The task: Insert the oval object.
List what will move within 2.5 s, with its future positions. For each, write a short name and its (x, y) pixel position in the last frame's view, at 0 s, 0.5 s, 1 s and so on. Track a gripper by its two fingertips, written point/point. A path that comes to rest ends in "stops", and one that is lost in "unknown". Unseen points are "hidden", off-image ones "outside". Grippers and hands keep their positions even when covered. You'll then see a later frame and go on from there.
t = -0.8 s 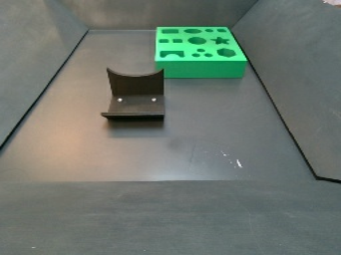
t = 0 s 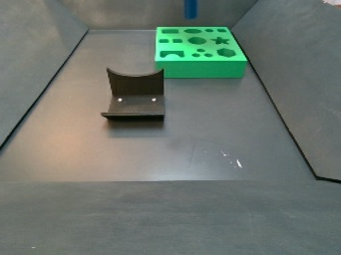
blue oval peg: (191, 6) (188, 14) (187, 12) (191, 12) (196, 15) (194, 15)
robot gripper: outside (181, 6)/(194, 9) (183, 4)/(191, 6) (189, 4)/(193, 7) (195, 8)/(198, 11) (193, 10)/(196, 13)

